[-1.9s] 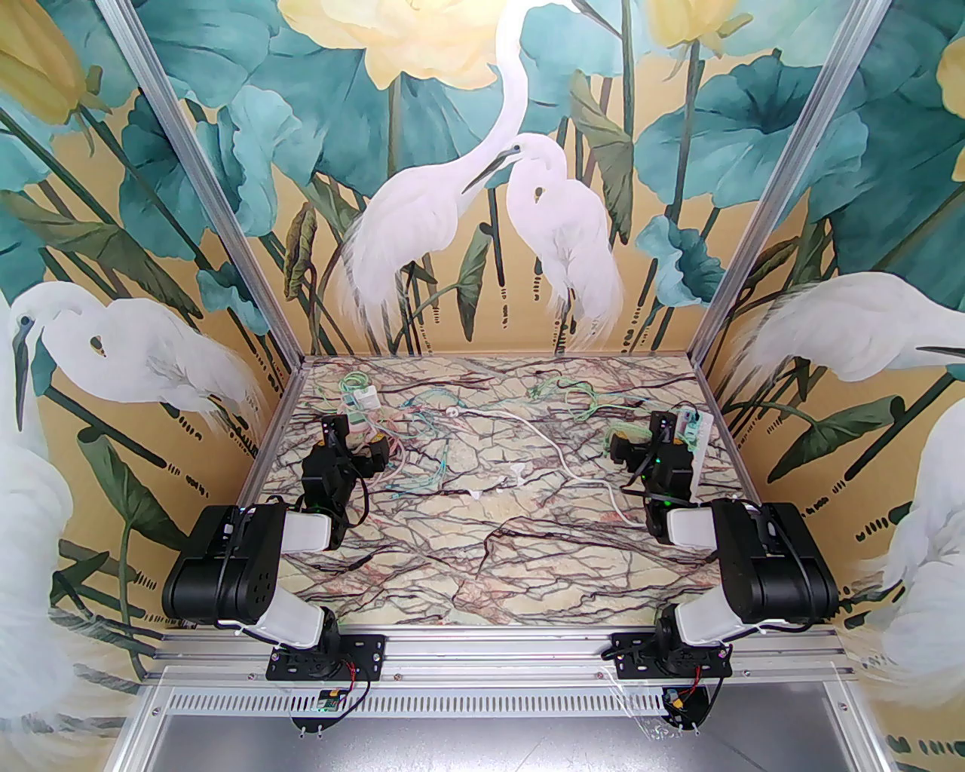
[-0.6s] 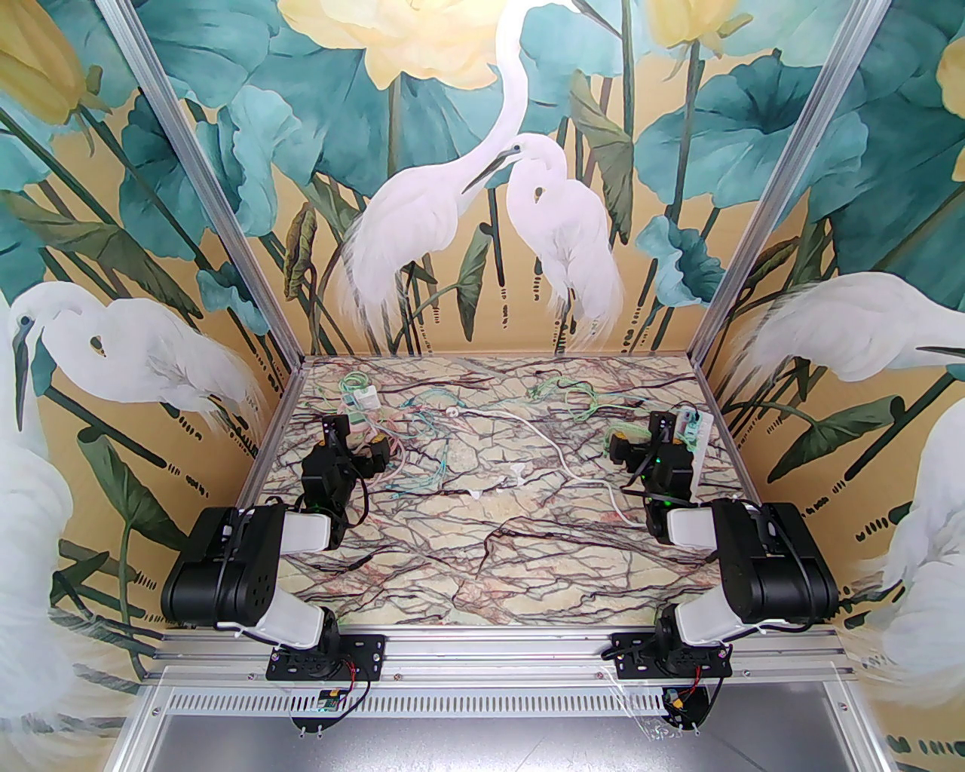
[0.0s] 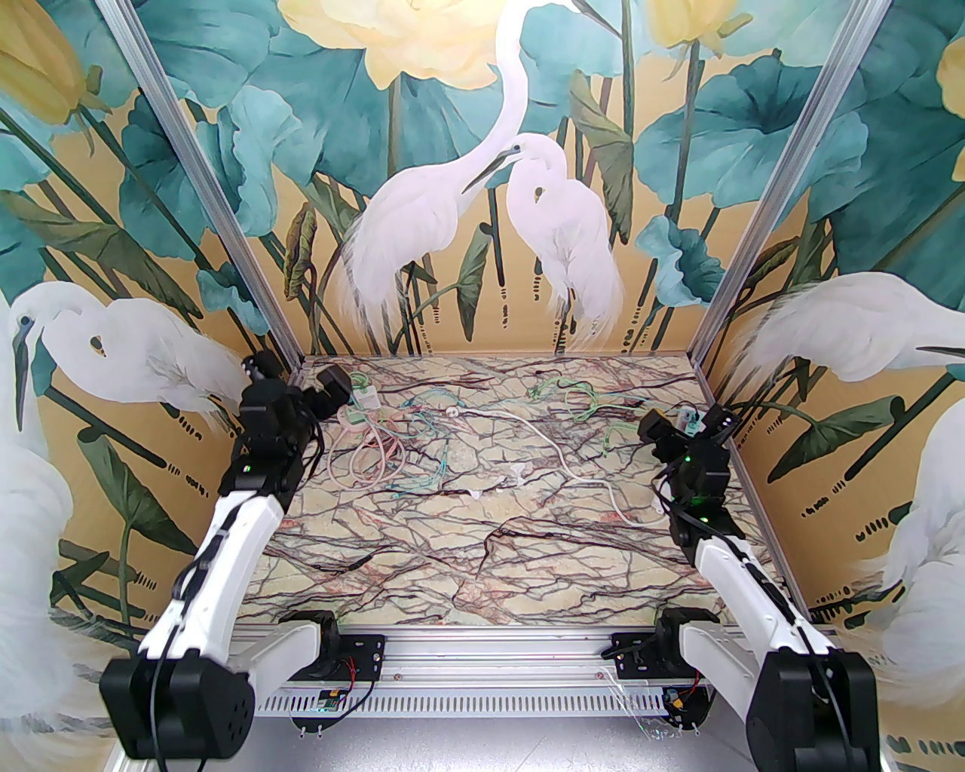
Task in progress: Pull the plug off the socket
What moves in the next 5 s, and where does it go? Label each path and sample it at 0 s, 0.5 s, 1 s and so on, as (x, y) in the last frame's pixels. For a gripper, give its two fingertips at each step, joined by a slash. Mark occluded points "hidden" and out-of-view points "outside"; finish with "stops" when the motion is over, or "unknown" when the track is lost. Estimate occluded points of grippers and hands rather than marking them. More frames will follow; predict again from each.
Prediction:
round pink socket: (366, 416) (366, 416) (366, 416) (366, 416) (366, 416) (366, 416) (373, 421) (419, 445) (460, 460) (469, 463) (469, 463)
white plug with green cable: (366, 400) (366, 400) (366, 400) hidden hidden hidden (381, 410) (424, 430) (471, 446) (480, 449) (480, 449)
left gripper: (253, 371)/(277, 366) (287, 415)/(311, 413) (323, 419)/(347, 419) (338, 411)/(363, 411) (344, 408)/(370, 406) (349, 405)/(372, 402) (359, 414)/(380, 409) (406, 439)/(426, 433) (453, 454)/(473, 448) (457, 450)/(485, 446) (435, 439)/(463, 442)
right gripper: (709, 418)/(730, 427) (652, 407)/(674, 412) (615, 409)/(638, 411) (604, 413)/(626, 415) (600, 415)/(623, 417) (598, 416)/(620, 418) (597, 416)/(620, 418) (597, 419)/(620, 420) (594, 420)/(616, 422) (575, 425)/(597, 424) (542, 433)/(562, 426)

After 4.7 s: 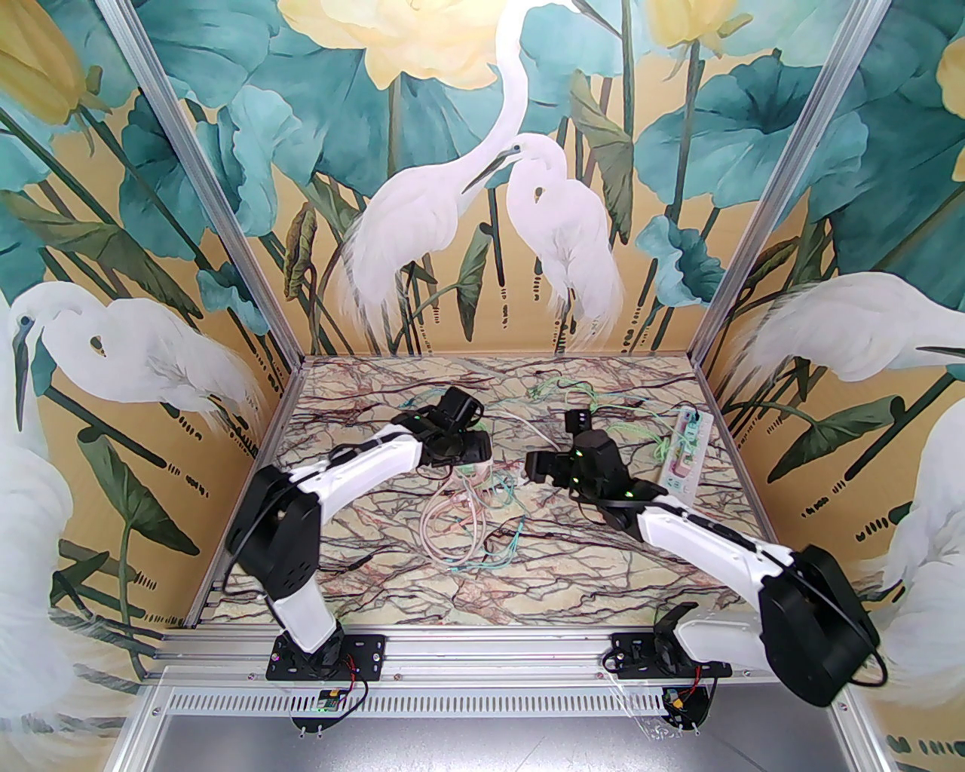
left gripper: (454, 446)/(485, 443) (426, 435)/(452, 442) (408, 430)/(428, 443) (427, 445)/(443, 459) (446, 460)/(458, 475) (416, 439)/(431, 454) (378, 439)/(396, 446) (367, 439)/(386, 445) (362, 439)/(383, 445) (366, 442)/(388, 446) (384, 449)/(406, 452)
right gripper: (567, 427)/(588, 425) (530, 436)/(549, 427) (500, 441)/(516, 427) (496, 433)/(511, 418) (493, 424)/(507, 410) (508, 415)/(525, 400) (468, 449)/(486, 435) (460, 453)/(478, 441) (460, 449)/(478, 440) (473, 457)/(490, 448) (480, 458)/(495, 446)

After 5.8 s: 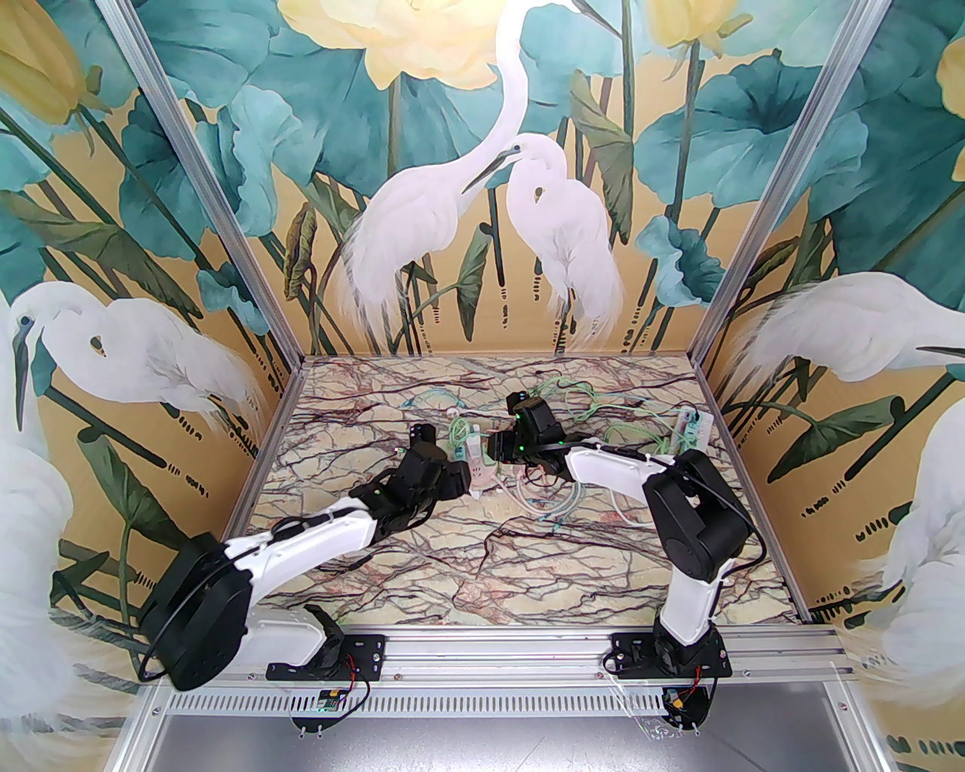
round pink socket: (478, 473) (478, 473) (478, 473) (477, 473) (475, 473) (466, 472) stops
left gripper: (418, 445)/(439, 449) (442, 443)/(464, 449) (451, 449)/(470, 454) (451, 449)/(469, 454) (452, 449)/(469, 454) (442, 448)/(458, 452) stops
right gripper: (490, 460)/(498, 442) (488, 460)/(496, 442) (488, 460)/(496, 442) (486, 460)/(494, 442) (482, 460)/(490, 442) (473, 460)/(481, 442) (472, 460)/(480, 442) stops

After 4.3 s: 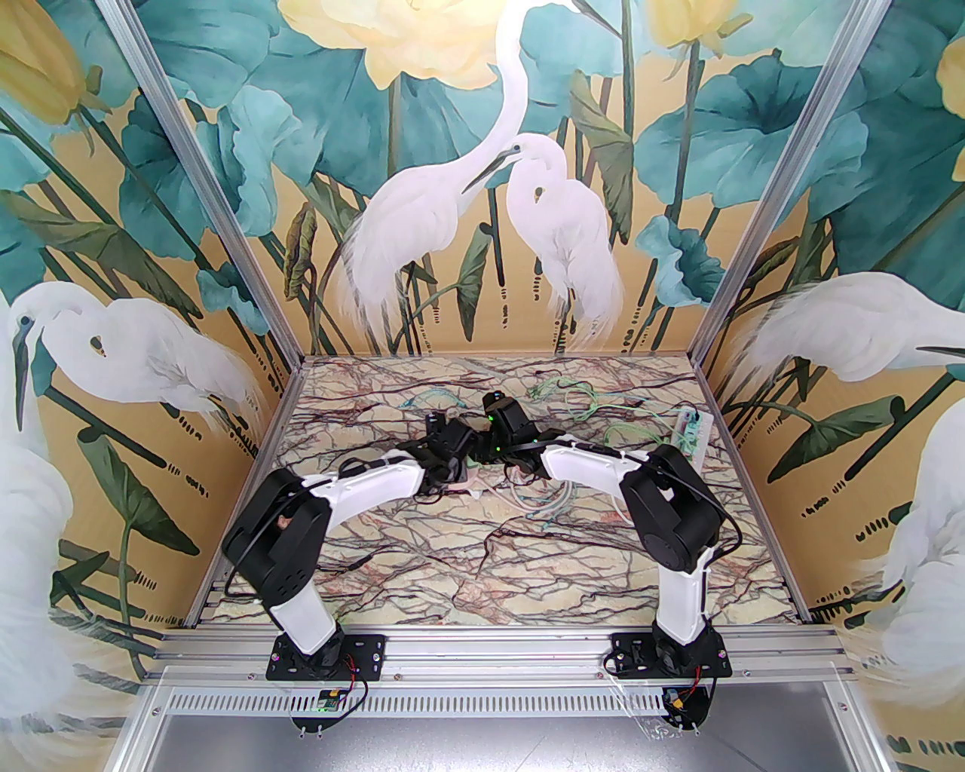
left gripper: (439, 449)/(457, 454) (440, 450)/(458, 455) (442, 450)/(459, 456) (443, 451)/(460, 457) (441, 451)/(458, 457) (439, 451)/(456, 457) (434, 448)/(451, 454) (427, 441)/(443, 447) (417, 423)/(434, 429) (409, 401)/(427, 405) (427, 401)/(445, 405)

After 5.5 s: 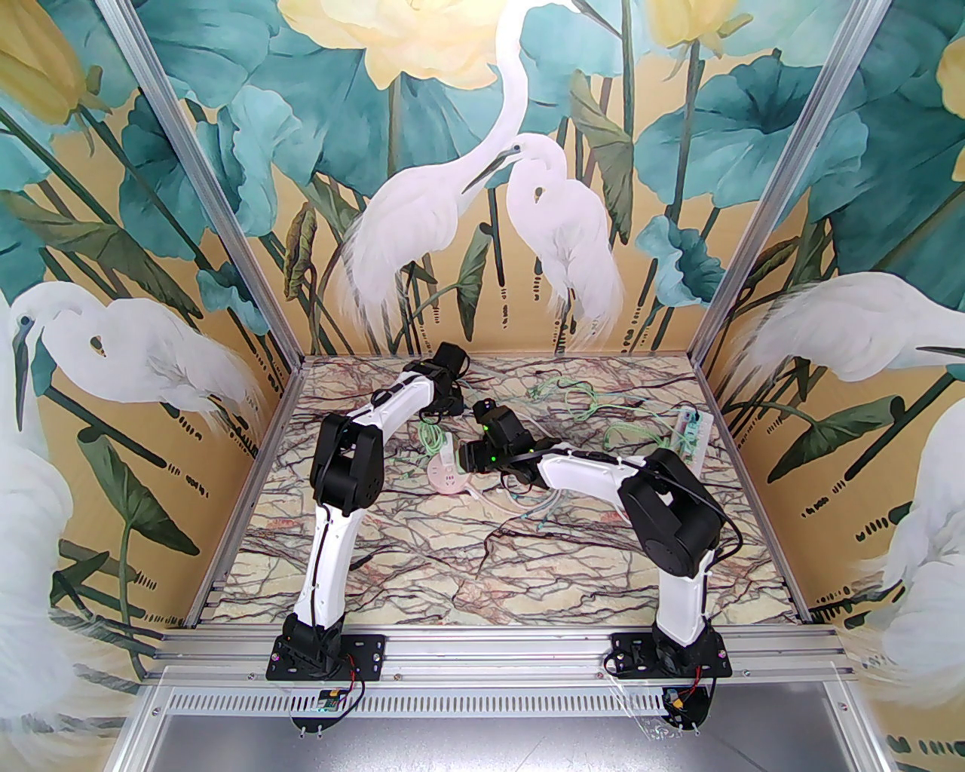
round pink socket: (449, 473) (450, 474) (452, 476) (452, 479) (453, 479) (457, 479) (460, 478) (463, 475) (464, 474) (468, 473) (473, 472)
left gripper: (445, 401)/(463, 404) (430, 405)/(457, 409) (406, 425)/(430, 433) (410, 458)/(426, 474) (405, 463)/(419, 482) (416, 465)/(430, 484) (433, 461)/(445, 482) (445, 460)/(452, 481) (446, 459)/(453, 480) (450, 458)/(457, 479) (455, 457)/(461, 478)

